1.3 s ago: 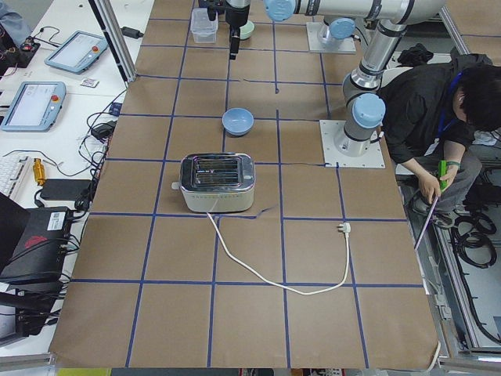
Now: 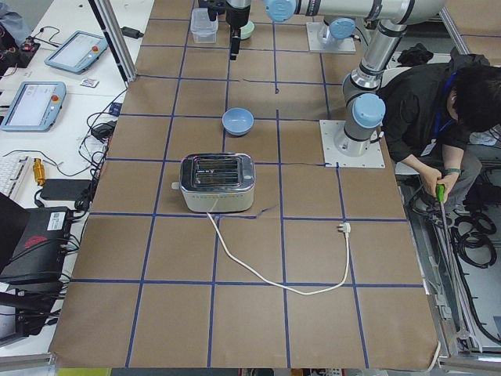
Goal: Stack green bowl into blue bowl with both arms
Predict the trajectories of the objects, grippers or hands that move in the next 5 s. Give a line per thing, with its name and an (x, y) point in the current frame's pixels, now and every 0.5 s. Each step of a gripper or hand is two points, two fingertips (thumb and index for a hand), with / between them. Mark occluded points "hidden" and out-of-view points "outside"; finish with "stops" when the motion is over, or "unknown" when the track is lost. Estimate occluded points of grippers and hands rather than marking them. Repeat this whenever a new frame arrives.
blue bowl: (237, 121) (237, 121) (237, 121) (237, 121) (237, 121) (237, 121) (237, 121) (237, 121) (237, 119) (237, 117) (233, 98)
green-handled reacher tool: (451, 258) (442, 248) (433, 238) (425, 229) stops
right gripper: (233, 60)/(235, 54) (233, 60)/(235, 54) (233, 60)/(235, 54) (233, 61)/(235, 54) (233, 63)/(235, 57) (233, 66)/(235, 59) (233, 81)/(235, 74) (235, 120)/(236, 114) (234, 125)/(235, 119) (233, 129)/(234, 125) (232, 111)/(233, 107)

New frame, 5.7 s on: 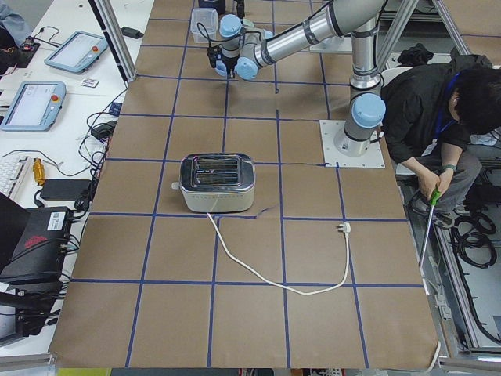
green bowl: (241, 29) (241, 29) hidden hidden hidden hidden (218, 42) (217, 52) (215, 62) (218, 65) (221, 69)
green-handled reacher tool: (427, 233) (464, 199) (477, 185) (474, 184) (471, 184) (469, 183) (468, 182) (468, 179) (469, 177) (480, 157) (492, 137)
left gripper: (241, 21)/(240, 16) (243, 27)/(242, 22) (243, 29)/(241, 25) (240, 28)/(239, 24) (238, 26)/(236, 24) (232, 32)/(230, 30) (227, 40)/(224, 39) (226, 50)/(223, 48) (225, 60)/(222, 58) (226, 54)/(220, 55) (228, 49)/(218, 52)
right gripper: (229, 78)/(230, 75) (225, 83)/(226, 80) (221, 86)/(222, 81) (218, 86)/(220, 80) (215, 87)/(218, 79) (220, 73)/(222, 66) (225, 59)/(228, 53) (228, 60)/(231, 54) stops
hand on the left: (438, 189)/(431, 199) (446, 183)/(446, 192) (447, 180)/(448, 188) (444, 179)/(441, 185) (440, 177)/(434, 183) (437, 176)/(430, 181) (435, 175)/(428, 180) (436, 174)/(429, 178) (438, 172)/(430, 177) (464, 157)/(455, 163) (490, 143)/(480, 150)
hand on the right: (439, 186)/(437, 197) (446, 179)/(447, 188) (451, 177)/(454, 185) (455, 179)/(459, 188) (458, 181)/(464, 190) (456, 182)/(462, 191) (454, 181)/(460, 190) (456, 180)/(462, 189) (458, 178)/(463, 189) (460, 183)/(464, 192) (463, 189)/(465, 196)

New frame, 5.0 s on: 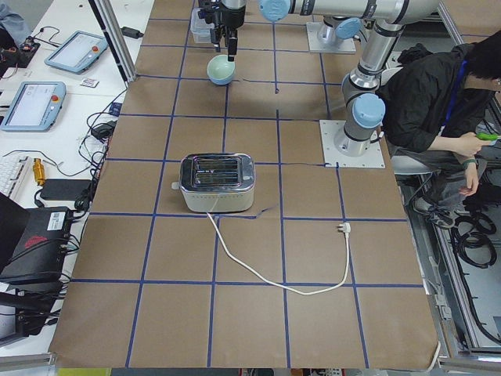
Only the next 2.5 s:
green-handled reacher tool: (492, 137) hidden hidden hidden hidden (493, 117)
left gripper: (228, 49)/(218, 52) (222, 33)/(213, 35) (218, 21)/(209, 23) stops
hand on the left: (490, 143)/(480, 150) outside outside outside outside (497, 123)/(488, 132)

